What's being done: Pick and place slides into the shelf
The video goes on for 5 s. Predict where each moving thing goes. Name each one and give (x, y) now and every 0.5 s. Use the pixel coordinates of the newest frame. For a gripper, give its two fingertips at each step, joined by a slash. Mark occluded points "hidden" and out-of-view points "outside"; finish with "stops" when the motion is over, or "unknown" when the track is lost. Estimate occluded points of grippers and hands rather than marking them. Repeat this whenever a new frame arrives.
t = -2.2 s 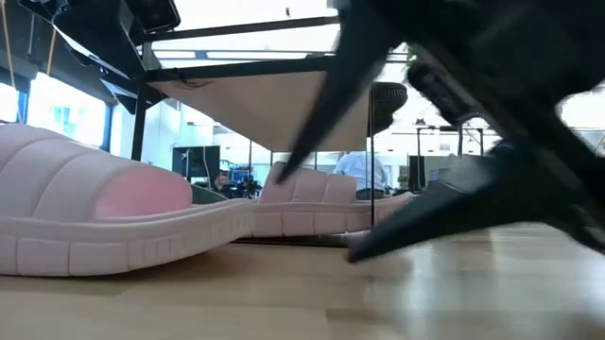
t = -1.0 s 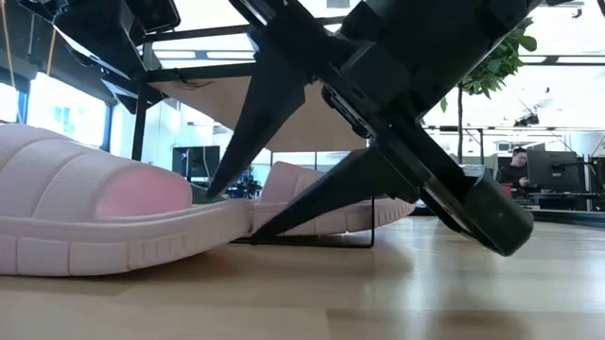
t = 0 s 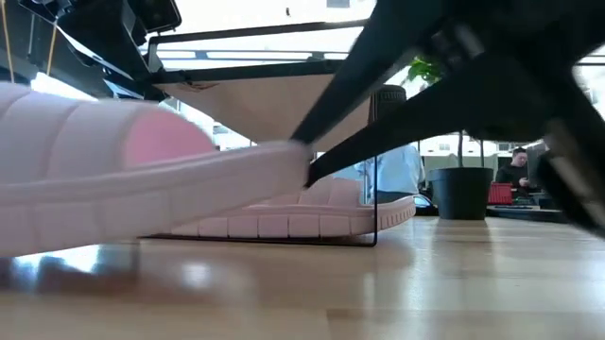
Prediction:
pink slide sandal: (104, 176) (266, 172) (512, 174) (542, 156) (504, 151) (468, 154) (444, 164) (428, 178) (412, 193) (379, 201) (337, 203)
robot's right gripper: (307, 162)/(307, 162) outside outside outside (569, 66)/(569, 66) (513, 80)/(514, 80) (503, 91)/(504, 91) (504, 123)/(504, 123) (486, 162)/(486, 162) (456, 207)/(456, 207) (422, 203)/(422, 203)

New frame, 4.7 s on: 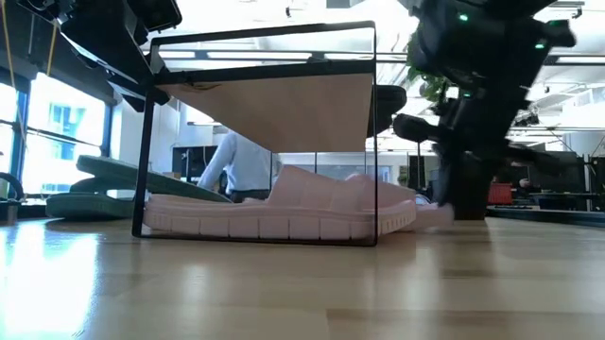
pink slide sandal: (364, 204) (329, 203) (316, 202) (312, 202) (306, 202) (304, 204) (307, 204) (308, 204) (308, 204) (305, 204) (301, 205)
robot's right gripper: (442, 207)/(442, 207) (407, 200)/(407, 200) (408, 202)/(408, 202) (405, 200)/(405, 200) (401, 198)/(401, 198) (393, 193)/(404, 199) (406, 165)/(425, 175) (464, 190)/(464, 190) (421, 209)/(421, 209) (404, 212)/(404, 212) (408, 216)/(408, 216)

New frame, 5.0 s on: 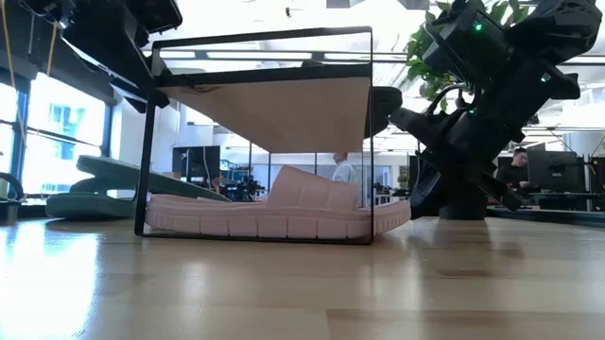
dark green slide sandal: (151, 182) (151, 182) (151, 182) (151, 182) (151, 182) (151, 182) (151, 182) (151, 182) (151, 182) (152, 182) (167, 178)
robot's left gripper: (165, 100)/(153, 86) (143, 115)/(126, 104) (80, 100)/(59, 85) (125, 101)/(114, 105) (129, 139)/(120, 145) (115, 159)/(105, 176) (96, 124)/(112, 123) (95, 129)/(115, 124) (85, 150)/(114, 137) (81, 167)/(115, 154) (114, 172)/(136, 157)
robot's right gripper: (408, 216)/(408, 216) (408, 215)/(408, 215) (414, 216)/(414, 216) (440, 193)/(440, 193) (450, 183)/(450, 183) (451, 185)/(451, 185) (448, 182)/(448, 182) (447, 167)/(447, 167) (452, 158)/(452, 158) (444, 157)/(444, 157) (445, 157)/(445, 157)

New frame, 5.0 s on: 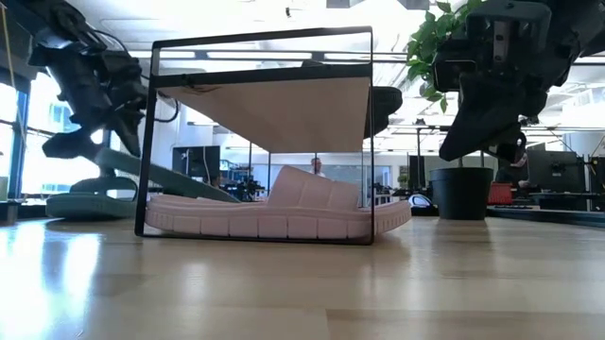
dark green slide sandal: (166, 178) (173, 173) (178, 153) (179, 114) (188, 59) hidden hidden hidden hidden (288, 4) (312, 0)
robot's left gripper: (113, 173)/(136, 158) (134, 162)/(139, 158) (148, 138)/(152, 135) (147, 104)/(150, 101) (158, 65)/(159, 61) (167, 13)/(168, 9) outside outside outside outside outside
robot's right gripper: (445, 157)/(445, 157) (444, 157)/(444, 157) (442, 154)/(442, 155) (434, 147)/(434, 147) (436, 147)/(436, 147) (425, 129)/(425, 129) (402, 41)/(402, 42) outside outside outside outside/(370, 1)

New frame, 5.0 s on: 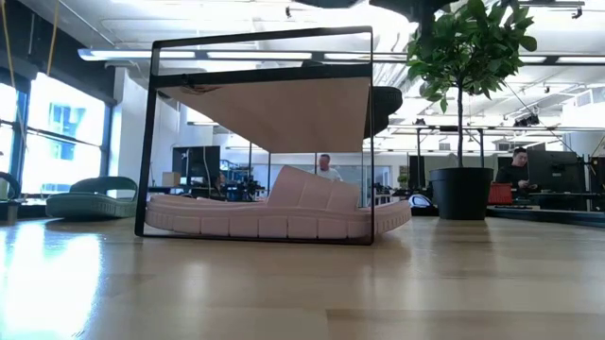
dark green slide sandal: (312, 0) (317, 2) (317, 0) hidden hidden hidden (489, 132) (468, 150) (459, 186) (448, 203) (406, 205)
robot's right gripper: outside/(370, 1) outside/(353, 7) outside outside outside (593, 16)/(593, 17) (539, 84)/(540, 85) (509, 103)/(510, 103) (510, 169)/(511, 169) (505, 200)/(506, 200) (461, 212)/(461, 213)

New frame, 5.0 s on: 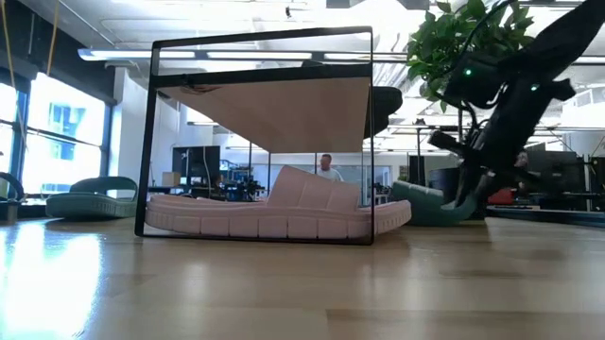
dark green slide sandal: (406, 205) (372, 205) (347, 205) (322, 205) (315, 205) stops
black-framed shoe shelf: (259, 136) (259, 136) (256, 136) (251, 135) (249, 135) stops
robot's left gripper: outside outside outside outside outside outside outside (162, 52)/(157, 59) (145, 109)/(142, 115) (134, 131)/(134, 138) (127, 146)/(126, 153)
robot's right gripper: (461, 212)/(461, 213) (424, 211)/(425, 211) (387, 211)/(387, 212) (377, 214)/(377, 214) (373, 212)/(384, 220) (382, 200)/(400, 211) (396, 176)/(414, 186) (402, 114)/(417, 129) (440, 91)/(452, 107) (447, 82)/(455, 100) (451, 81)/(457, 99)

